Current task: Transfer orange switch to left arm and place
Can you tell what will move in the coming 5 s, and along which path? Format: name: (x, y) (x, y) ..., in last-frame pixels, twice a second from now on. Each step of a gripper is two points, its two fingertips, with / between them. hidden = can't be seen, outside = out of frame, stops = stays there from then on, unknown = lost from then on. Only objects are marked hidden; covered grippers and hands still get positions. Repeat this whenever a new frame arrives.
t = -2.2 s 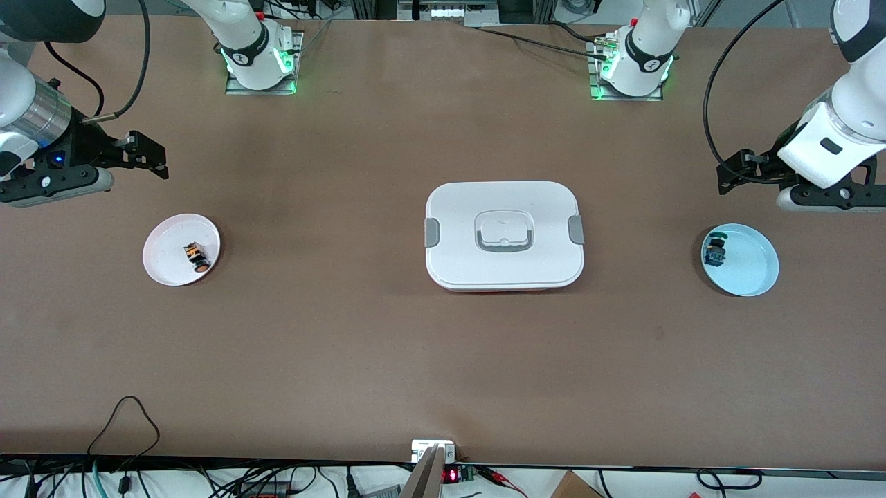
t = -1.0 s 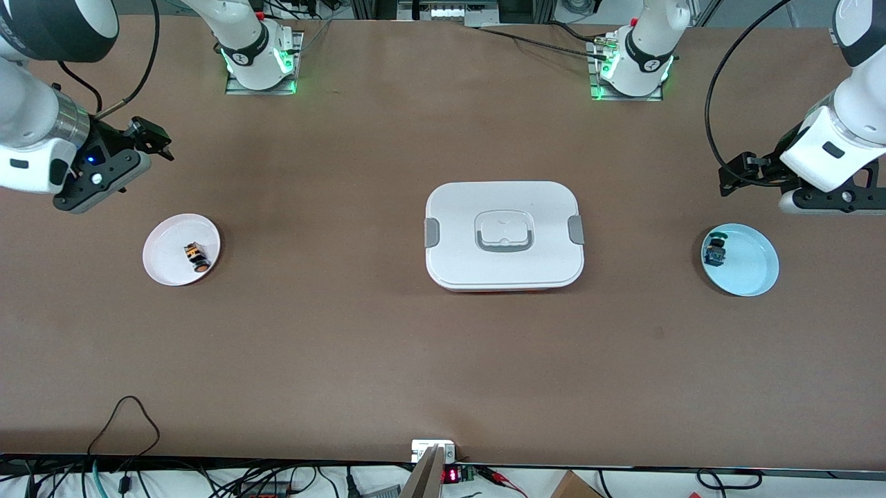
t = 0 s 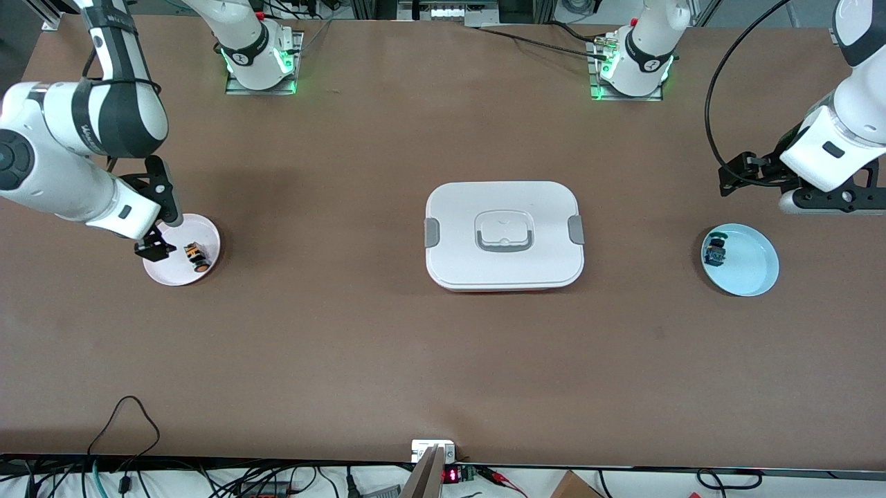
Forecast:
orange and black switch: (197, 257) (197, 257) (197, 257) (197, 257) (197, 257) (197, 257) (197, 257) (210, 252) (231, 243) (253, 234) (310, 215)
robot's right gripper: (169, 248)/(158, 209) (178, 257)/(162, 222) (191, 264)/(174, 233) (197, 266)/(181, 236) (195, 266)/(181, 236) (197, 267)/(183, 237) (201, 268)/(187, 238) (200, 265)/(190, 243) (201, 263)/(192, 239) (242, 248)/(232, 222) (315, 238)/(308, 207)

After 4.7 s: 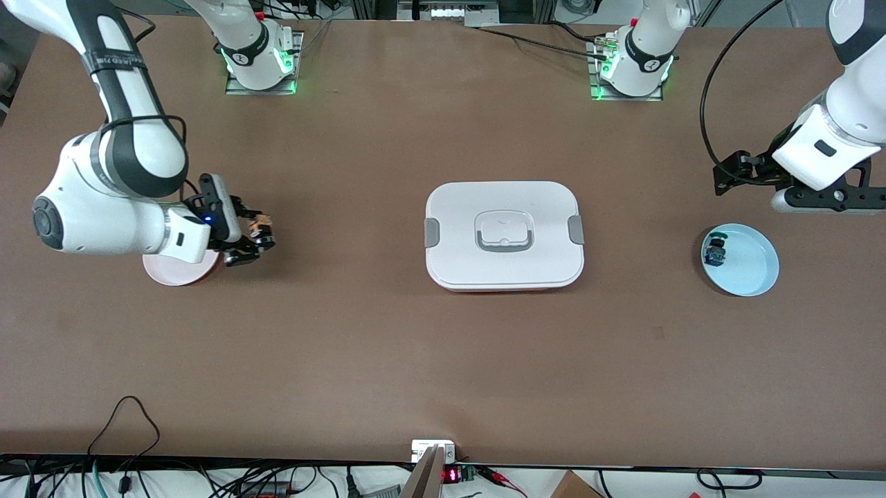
orange and black switch: (260, 231) (337, 206) (411, 183) (464, 170) (497, 162) (497, 163) (497, 163) (497, 163) (497, 163) (507, 165) (545, 181)
robot's left gripper: (718, 190)/(774, 191) (689, 182)/(739, 186) (625, 145)/(660, 157) (577, 150)/(597, 159) (511, 149)/(518, 161) (508, 159)/(507, 176) (497, 158)/(497, 167) (497, 159)/(497, 166) (496, 159)/(496, 165) (503, 160)/(505, 168) (545, 176)/(552, 186)
robot's right gripper: (269, 245)/(260, 216) (336, 232)/(330, 200) (414, 202)/(407, 166) (472, 187)/(469, 148) (502, 180)/(502, 142) (501, 184)/(501, 145) (501, 183)/(501, 145) (501, 183)/(501, 144) (491, 194)/(493, 143) (444, 203)/(439, 148) (327, 199)/(311, 147)

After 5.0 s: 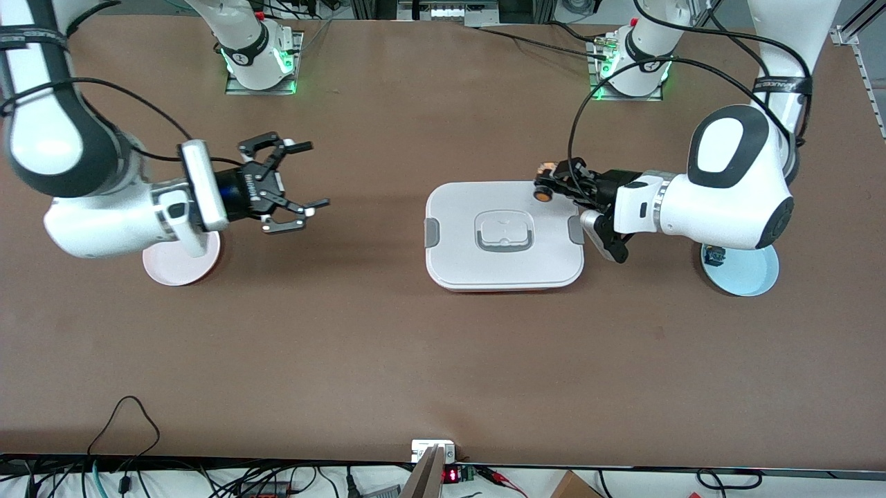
orange and black switch: (545, 181) hidden hidden hidden hidden hidden (756, 273) stops
robot's left gripper: (542, 174)/(549, 185) (595, 197)/(606, 209) (663, 221)/(672, 235) (737, 256)/(742, 271) (768, 262)/(769, 277) (760, 269)/(762, 282) (758, 265)/(759, 281) (771, 248)/(775, 285) (776, 219)/(788, 260) (741, 190)/(773, 219) (696, 185)/(742, 201)
robot's right gripper: (332, 199)/(316, 147) (228, 201)/(216, 150) (132, 208)/(142, 158) (112, 194)/(148, 159) (106, 177)/(160, 162) (144, 205)/(193, 193) (132, 200)/(183, 189) (128, 198)/(180, 188) (123, 199)/(176, 190) (108, 202)/(162, 193) (101, 204)/(153, 197)

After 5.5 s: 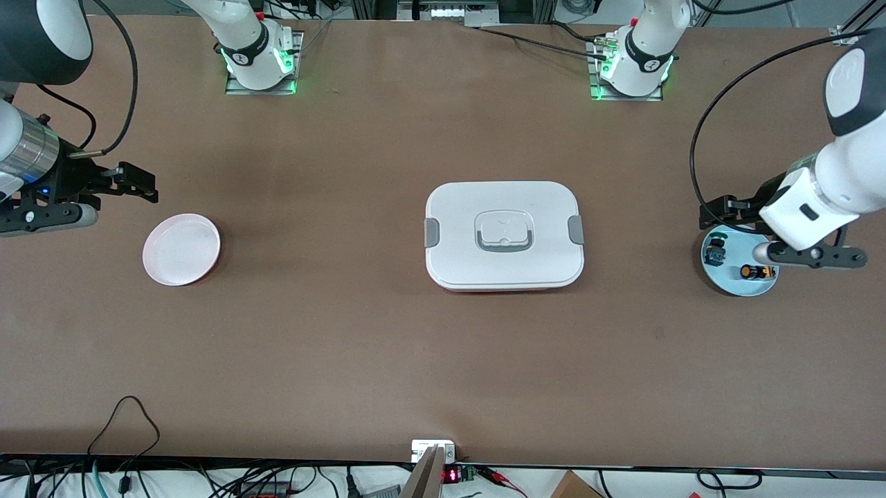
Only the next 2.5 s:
robot's left gripper: (701, 222)/(753, 226) (714, 204)/(768, 204) stops

